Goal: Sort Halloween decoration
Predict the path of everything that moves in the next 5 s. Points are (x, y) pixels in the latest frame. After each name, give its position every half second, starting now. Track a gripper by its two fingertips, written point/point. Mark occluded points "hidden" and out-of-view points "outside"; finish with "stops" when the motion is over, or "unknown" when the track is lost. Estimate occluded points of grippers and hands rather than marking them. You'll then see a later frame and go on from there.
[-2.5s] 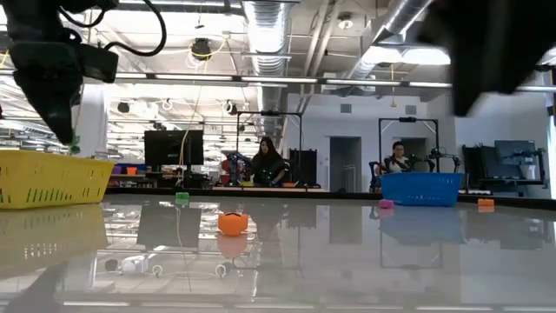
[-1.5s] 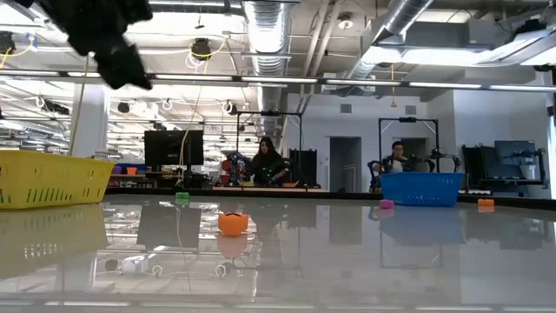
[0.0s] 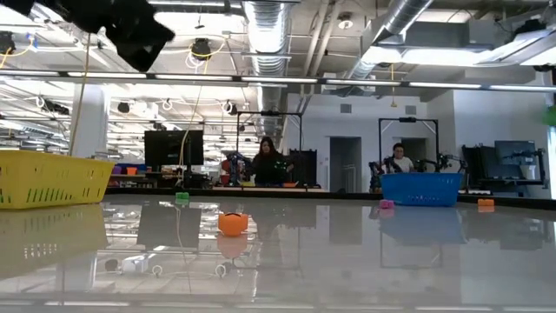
small green toy: (552, 116) (372, 73) (192, 30) (143, 51) (126, 88) hidden hidden hidden hidden hidden hidden
orange pumpkin toy: (233, 223) (233, 223) (233, 223) (233, 223) (233, 223) (233, 223) (233, 223) (233, 223) (227, 218) (217, 209) (210, 212)
robot's left gripper: (169, 26)/(152, 6) (155, 9)/outside (163, 14)/outside (162, 9)/outside (148, 39)/(146, 37) (84, 147)/(84, 147) (75, 154)/(75, 149) (122, 98)/(114, 86) (139, 82)/(127, 70) (139, 75)/(125, 63) (138, 75)/(124, 62)
robot's right gripper: outside (239, 52)/(240, 53) (167, 21)/(168, 22) (162, 12)/(163, 14) (187, 28)/(197, 32) (202, 98)/(220, 105) (196, 91)/(215, 101) (228, 94)/(251, 110) (207, 172)/(242, 174) (214, 223)/(252, 215) (236, 236)/(250, 232)

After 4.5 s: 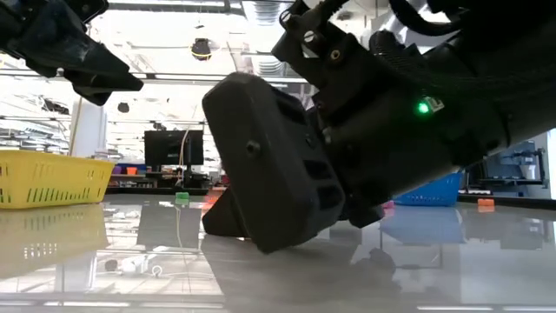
orange pumpkin toy: (217, 209) (210, 212) (210, 212) (213, 212) (210, 198) (179, 154) hidden hidden hidden hidden hidden
robot's right gripper: (214, 223)/(252, 215) (236, 236)/(250, 232) (226, 212)/(248, 207) (188, 210)/(234, 209) (210, 221)/(218, 220) (108, 95)/(116, 100) outside outside outside/(176, 44) outside outside

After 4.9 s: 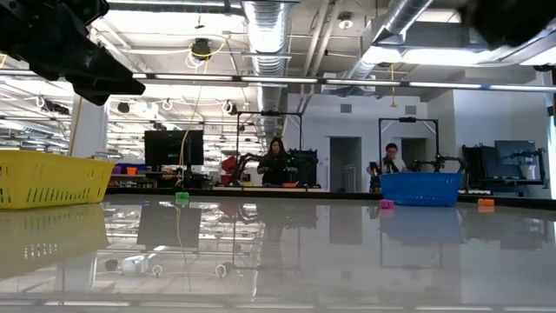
small pink toy: hidden hidden hidden hidden hidden (472, 175) (197, 69) (321, 130) hidden hidden hidden
robot's left gripper: (142, 80)/(130, 69) (142, 80)/(129, 69) (142, 81)/(129, 70) (142, 81)/(130, 70) (142, 81)/(129, 70) (142, 81)/(129, 70) (146, 92)/(138, 84) (142, 103)/(133, 96) (147, 105)/(141, 98) (158, 110)/(155, 104) (166, 116)/(160, 112)
robot's right gripper: outside outside outside outside outside (511, 167)/(512, 167) (176, 53)/(177, 53) (345, 124)/(346, 124) (413, 161)/(415, 160) (398, 160)/(410, 156) (441, 146)/(452, 139)

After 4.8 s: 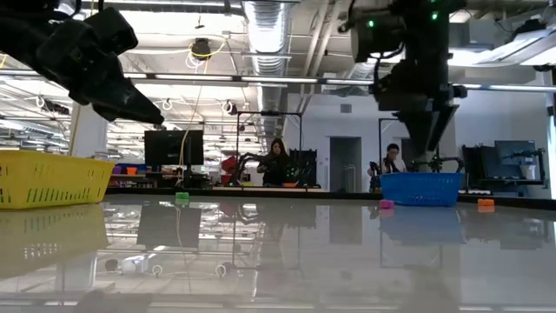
small orange toy: (486, 203) (486, 203) (486, 203) (485, 203) (476, 191) (420, 153) (255, 83) hidden hidden hidden hidden
robot's left gripper: (164, 114)/(159, 109) (168, 119)/(162, 115) (168, 118)/(162, 114) (167, 119)/(161, 114) (167, 119)/(161, 114) (167, 119)/(161, 114) (166, 123)/(160, 120) (156, 139)/(151, 137) (149, 148)/(142, 146) (151, 147)/(145, 145) (180, 122)/(183, 121)
robot's right gripper: (420, 155)/(430, 150) (461, 152)/(476, 145) (481, 191)/(500, 187) (483, 208)/(502, 206) (476, 195)/(480, 195) (444, 167)/(448, 167) (271, 97)/(273, 100) outside outside outside (256, 84)/(242, 106)

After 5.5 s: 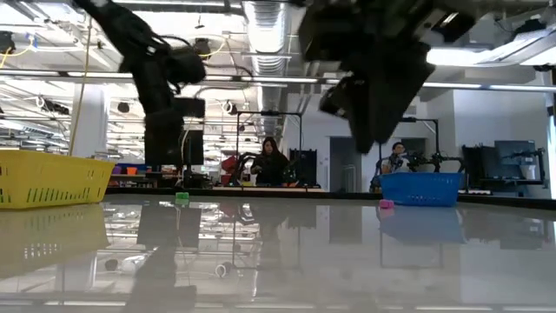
small green toy: (182, 196) (182, 196) (182, 196) (180, 191) (181, 190) (182, 193) (184, 195) (162, 176) (135, 152) (113, 133) hidden
robot's left gripper: (186, 171)/(185, 171) (192, 192)/(184, 195) (192, 195)/(184, 197) (185, 204)/(183, 204) (191, 140)/(191, 140) (191, 160)/(193, 160) (179, 203)/(191, 203) (188, 204)/(192, 204) (180, 153)/(181, 153) (105, 142)/(106, 140) (64, 156)/(66, 151)
robot's right gripper: (376, 142)/(359, 154) (412, 126)/(394, 138) (427, 140)/(408, 151) (436, 139)/(417, 151) (432, 134)/(414, 147) (418, 133)/(401, 146) (418, 136)/(401, 148) (415, 136)/(398, 147) (415, 136)/(399, 148) (395, 137)/(383, 146) (369, 158)/(375, 163)

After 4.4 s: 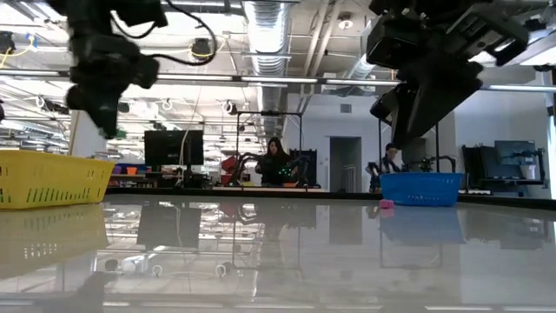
small pink toy: (386, 204) (385, 204) (384, 204) (377, 204) (376, 203) (373, 185) (396, 161) hidden hidden hidden hidden
robot's left gripper: (115, 137)/(116, 136) (64, 156)/(67, 151) (104, 151)/(105, 147) (194, 100)/(187, 88) (216, 81)/(210, 74) (179, 42)/(169, 31) (157, 72)/(149, 62) (150, 84)/(138, 69) (149, 106)/(139, 93) (153, 88)/(144, 78) (151, 87)/(142, 80)
robot's right gripper: (407, 136)/(392, 147) (362, 150)/(366, 156) (387, 203)/(397, 204) (370, 206)/(382, 207) (367, 214)/(379, 214) (366, 204)/(368, 204) (388, 140)/(390, 140) (410, 160)/(415, 160) (401, 151)/(419, 150) (387, 39)/(393, 55) (417, 48)/(411, 69)

